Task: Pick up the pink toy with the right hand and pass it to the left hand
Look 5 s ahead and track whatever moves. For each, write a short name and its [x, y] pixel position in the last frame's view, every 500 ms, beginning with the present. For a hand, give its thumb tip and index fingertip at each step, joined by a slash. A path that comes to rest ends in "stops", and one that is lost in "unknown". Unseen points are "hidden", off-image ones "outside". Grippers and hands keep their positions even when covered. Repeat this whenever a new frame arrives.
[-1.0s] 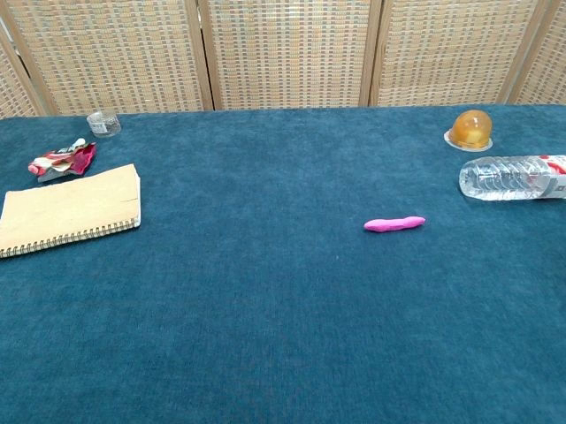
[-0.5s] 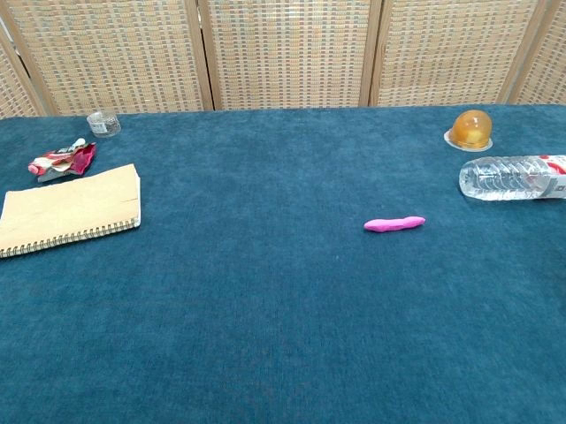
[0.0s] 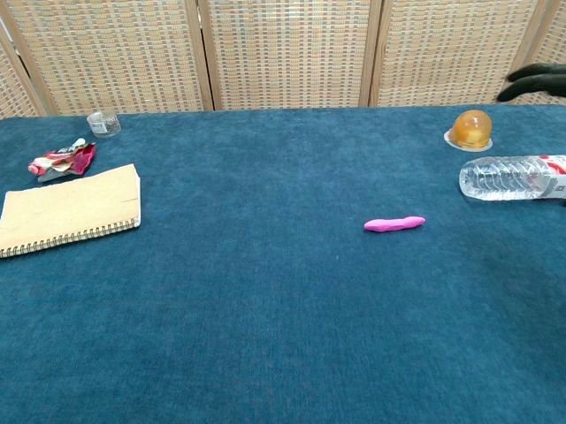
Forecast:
pink clay stick toy: [394, 224] [394, 224] [394, 224] [394, 224] [394, 224] [395, 224] [390, 217] [351, 194] [286, 174] [235, 164] [228, 169]
left hand: outside outside outside outside outside outside outside outside [45, 157]/[88, 43] [145, 147]/[204, 58] [194, 149]/[230, 115]
right hand: [564, 204]/[499, 98] [420, 214]/[394, 178] [406, 226]/[388, 203] [402, 228]/[389, 210] [399, 231]/[389, 218] [402, 230]/[396, 220] [396, 222]/[392, 213] [360, 198]/[357, 189] [295, 177]/[293, 169] [243, 168]/[243, 159] [237, 173]/[237, 164]

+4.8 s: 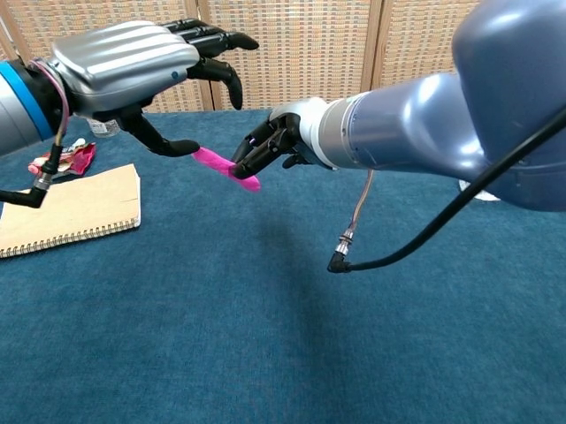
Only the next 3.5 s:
pink clay stick toy: [225, 168] [231, 171] [233, 172] [233, 174] [236, 177] [238, 178] [241, 177] [244, 174]
left hand: [195, 147]/[237, 106] [191, 155]/[222, 127] [187, 171]/[216, 146] [207, 177]/[231, 155] [216, 181]/[233, 164] [221, 181]/[236, 166] [228, 177]/[241, 167] [231, 171]/[243, 165]
right hand: [233, 171]/[234, 163] [240, 174]/[240, 165] [242, 176]/[241, 167] [244, 177]/[243, 168] [246, 179]/[245, 170] [248, 180]/[247, 172] stops

